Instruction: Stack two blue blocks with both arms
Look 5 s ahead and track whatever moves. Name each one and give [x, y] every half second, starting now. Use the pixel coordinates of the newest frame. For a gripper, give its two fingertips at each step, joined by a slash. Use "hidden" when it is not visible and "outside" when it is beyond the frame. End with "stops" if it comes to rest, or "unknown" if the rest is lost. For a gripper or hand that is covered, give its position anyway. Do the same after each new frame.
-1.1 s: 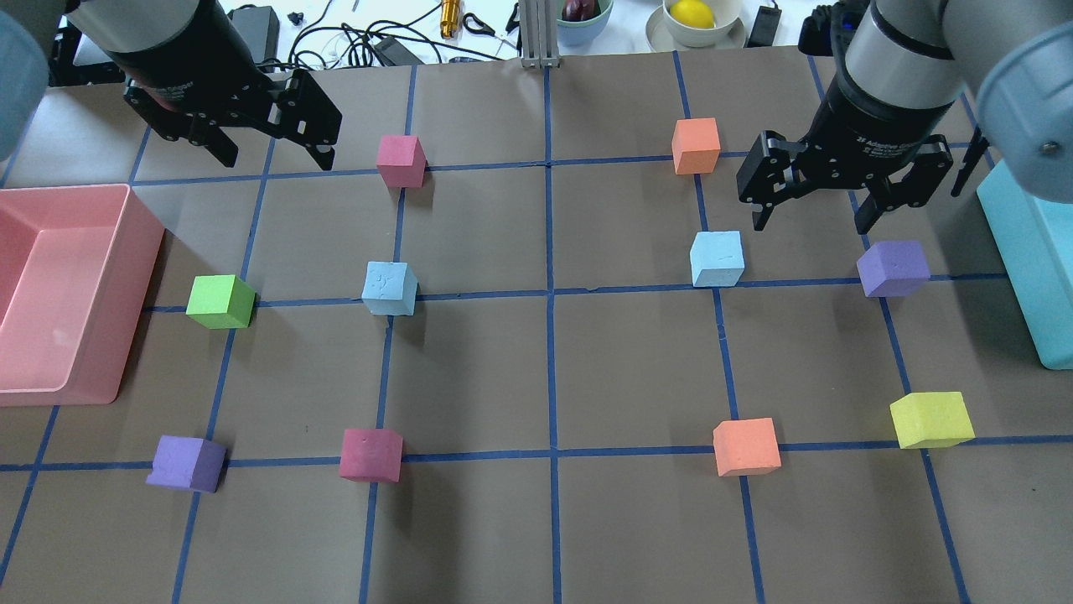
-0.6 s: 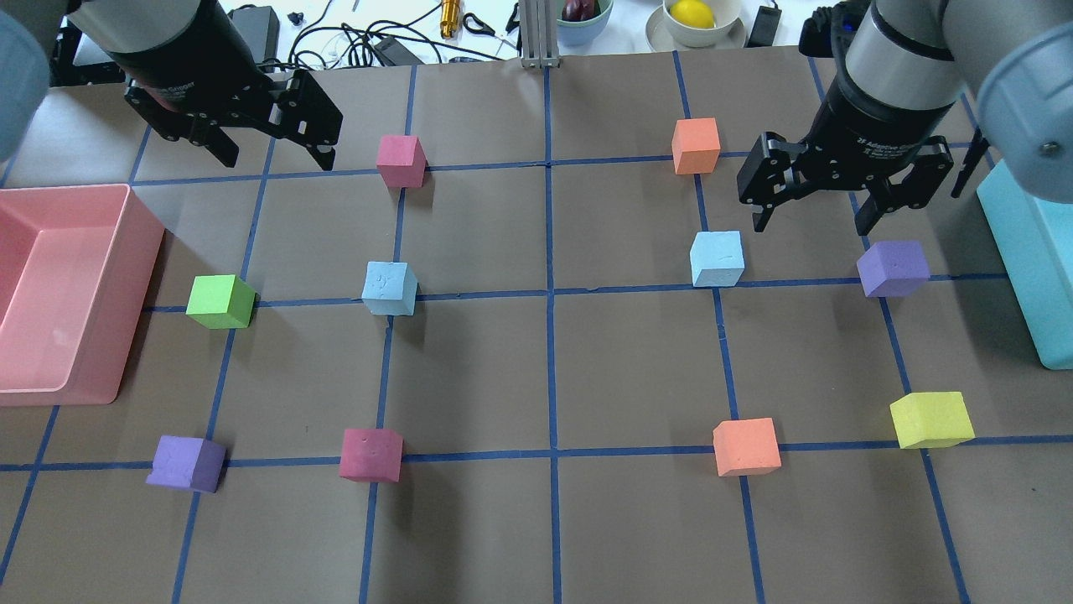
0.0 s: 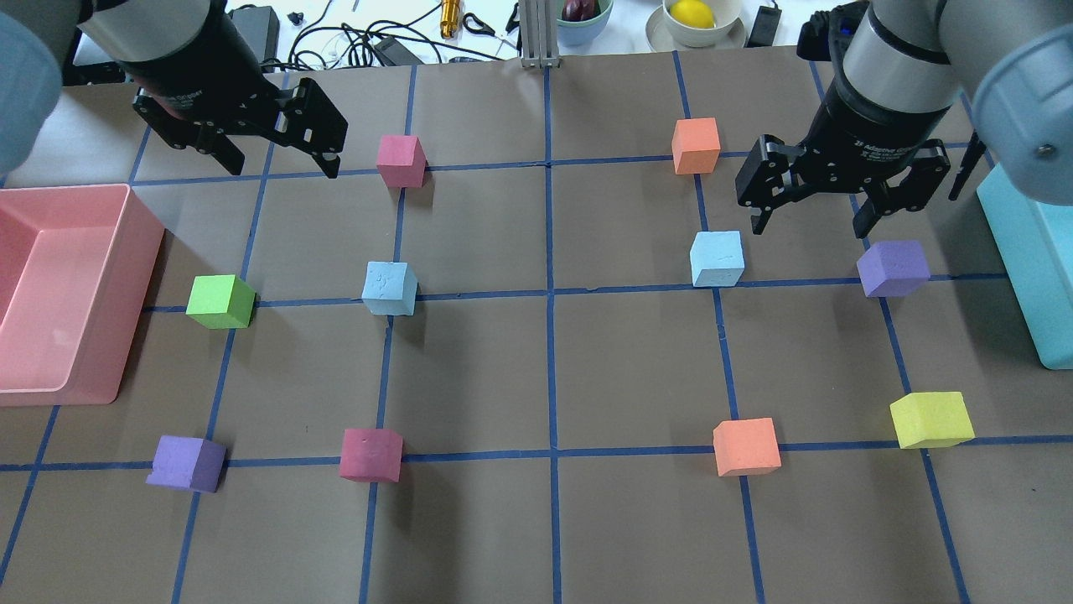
light blue block: [389, 289] [389, 289] [389, 289] [389, 289] [389, 289] [389, 289] [389, 288] [390, 287] [386, 276] [387, 257] [412, 238]
light blue block: [716, 258] [716, 258] [716, 258] [716, 258] [714, 255] [695, 249] [632, 243] [575, 266] [555, 275] stops
robot's left gripper: [247, 170]/[334, 172] [276, 204]/[354, 206] [325, 263]/[390, 265] [351, 283]/[409, 286] [357, 284]/[414, 287] [360, 284]/[416, 287] [366, 288]/[414, 290] [375, 288]/[407, 290] [372, 274]/[402, 276] [370, 256]/[400, 258] [390, 236]/[422, 236]
robot's right gripper: [759, 226]/[853, 230] [741, 220]/[823, 224] [708, 216]/[773, 219] [695, 235]/[755, 238] [698, 257]/[747, 260] [678, 241]/[712, 243] [590, 253]/[625, 253] [552, 271]/[586, 269] [542, 278]/[575, 278] [532, 275]/[586, 275] [572, 224]/[634, 229]

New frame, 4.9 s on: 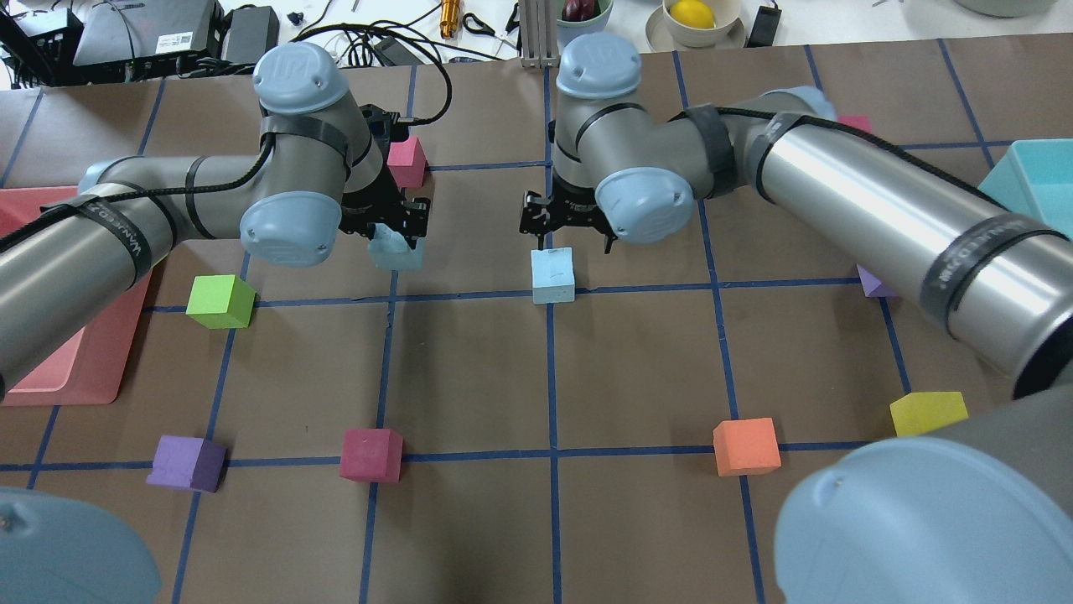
light blue block: [397, 243] [454, 222] [514, 223] [549, 243] [549, 252] stops
robot's left gripper: [382, 242]/[413, 243] [422, 217]/[456, 215] [516, 223]/[549, 219] [540, 252]/[573, 249] [529, 249]/[562, 247] [530, 252]/[563, 250] [531, 254]/[563, 252] [532, 256]/[565, 254] [531, 256]/[566, 254] [527, 243]/[575, 238] [482, 207]/[547, 198]
robot's right gripper: [550, 244]/[610, 247] [665, 195]/[735, 198] [740, 212]/[820, 210] [769, 220]/[856, 215] stops

